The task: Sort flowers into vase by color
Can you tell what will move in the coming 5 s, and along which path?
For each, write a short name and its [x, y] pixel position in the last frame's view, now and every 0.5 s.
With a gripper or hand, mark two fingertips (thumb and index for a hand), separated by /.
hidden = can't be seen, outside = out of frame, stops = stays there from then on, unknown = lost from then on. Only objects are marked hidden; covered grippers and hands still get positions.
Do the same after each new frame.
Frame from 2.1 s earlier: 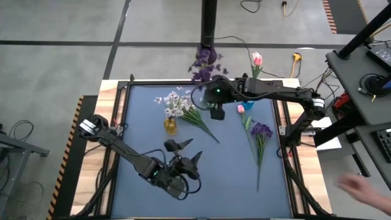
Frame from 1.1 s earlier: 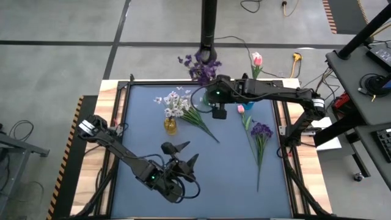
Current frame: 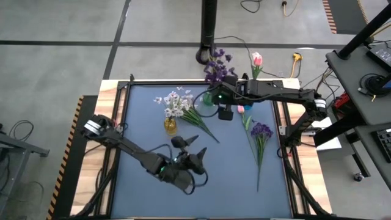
purple flower bunch: [216, 71] [211, 71] [206, 72] [204, 74] [204, 74] [205, 74] [206, 74] [207, 73] [207, 74] [205, 75] [204, 77]
hand on the left: outside outside outside outside [147, 219]/[153, 215] [154, 219]/[163, 212] [155, 219]/[165, 215] [154, 219]/[164, 216] [155, 219]/[164, 215] [158, 219]/[166, 216] [159, 219]/[167, 217]
robot's left gripper: [198, 135]/[206, 146] [197, 131]/[204, 145] [183, 90]/[189, 107] [181, 63]/[184, 77] [187, 61]/[188, 74] [193, 65]/[193, 76] [193, 70]/[193, 72] stops
robot's right gripper: [219, 106]/[221, 91] [215, 105]/[215, 90] [212, 105]/[213, 89] [212, 105]/[214, 89] [210, 107]/[213, 92] [210, 107]/[212, 92] [210, 105]/[212, 93] [212, 104]/[215, 89] [211, 105]/[215, 90] [206, 103]/[210, 89] [207, 101]/[211, 86]

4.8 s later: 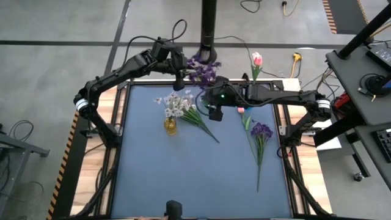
robot's right gripper: [205, 105]/[208, 90] [210, 100]/[213, 85] [211, 100]/[214, 85] [211, 100]/[214, 85] [213, 97]/[217, 84] [212, 96]/[217, 81] [211, 103]/[215, 88] [206, 102]/[211, 87] [209, 101]/[213, 86] [213, 104]/[218, 91] [216, 103]/[218, 87]

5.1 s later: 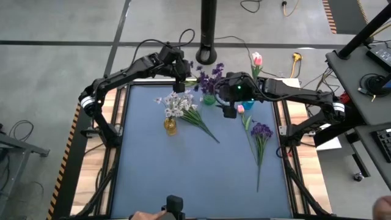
robot's left gripper: [190, 74]/[191, 76] [191, 74]/[191, 76] [191, 74]/[191, 76] [191, 74]/[191, 76] [191, 74]/[191, 76] [188, 71]/[188, 72] [176, 61]/[177, 63] [175, 78]/[175, 80] [173, 129]/[173, 131] [172, 165]/[172, 167] [183, 192]/[183, 194]
robot's right gripper: [216, 105]/[217, 89] [215, 111]/[216, 98] [216, 119]/[214, 109] [216, 116]/[217, 108] [221, 123]/[220, 115] [229, 117]/[227, 106] [228, 119]/[227, 104] [231, 130]/[234, 116] [223, 139]/[228, 126] [211, 141]/[217, 129] [203, 133]/[209, 122]

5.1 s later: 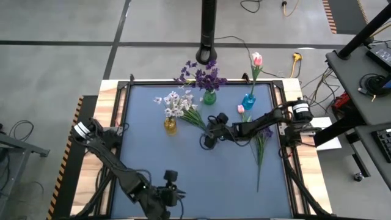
white flower bunch: [192, 116] [195, 123] [198, 131] [200, 139] [199, 147] [197, 157] [194, 152] [196, 149] [197, 146] [196, 145] [189, 150]
robot's left gripper: [185, 194]/[185, 195] [188, 181]/[188, 183] [186, 172]/[186, 174] [187, 188]/[187, 190] [188, 196]/[187, 198] [190, 197]/[189, 200] [197, 180]/[197, 187] [201, 170]/[202, 184] [194, 166]/[196, 178] [193, 157]/[196, 170] [202, 146]/[205, 159]
robot's right gripper: [201, 133]/[207, 122] [200, 130]/[204, 125] [208, 135]/[208, 135] [221, 150]/[222, 150] [225, 164]/[225, 163] [222, 177]/[223, 176] [217, 172]/[217, 172] [204, 178]/[204, 177] [209, 166]/[209, 165] [222, 152]/[222, 151] [206, 157]/[206, 156]

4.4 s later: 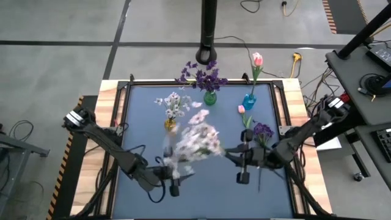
white flower bunch: [197, 144] [191, 149] [184, 154] [174, 151] [159, 135] [153, 128] [182, 150] [196, 156] [201, 156] stops
robot's left gripper: [191, 161]/[194, 173] [201, 148]/[204, 161] [203, 148]/[204, 157] [200, 150]/[201, 151] [176, 129]/[176, 130] [170, 130]/[170, 131] [194, 154]/[194, 154] [191, 155]/[193, 161] [181, 158]/[184, 168] [176, 160]/[178, 169] [173, 159]/[174, 167]
robot's right gripper: [222, 150]/[222, 149] [209, 156]/[209, 155] [200, 160]/[200, 159] [201, 160]/[201, 153] [203, 158]/[204, 148] [203, 158]/[203, 148] [206, 157]/[207, 147] [212, 154]/[213, 144] stops

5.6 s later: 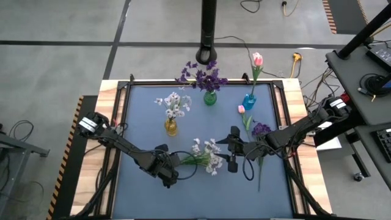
white flower bunch: [201, 157] [201, 155] [206, 155] [210, 158] [200, 158] [197, 156] [206, 156] [208, 156] [205, 155] [200, 152] [199, 152]
robot's left gripper: [172, 163]/[173, 164] [174, 164]/[174, 164] [179, 163]/[179, 163] [177, 160]/[177, 160] [182, 161]/[182, 161] [186, 159]/[186, 159] [192, 156]/[192, 156] [193, 156]/[193, 156] [193, 154]/[193, 157] [193, 150]/[195, 160] [202, 148]/[205, 157]
robot's right gripper: [214, 153]/[215, 143] [214, 153]/[215, 143] [218, 137]/[222, 128] [225, 119]/[229, 114] [220, 135]/[222, 127] [210, 149]/[211, 138] [196, 162]/[194, 149] [194, 159]/[193, 153] [193, 156]/[193, 156] [201, 152]/[201, 152] [200, 152]/[200, 152]

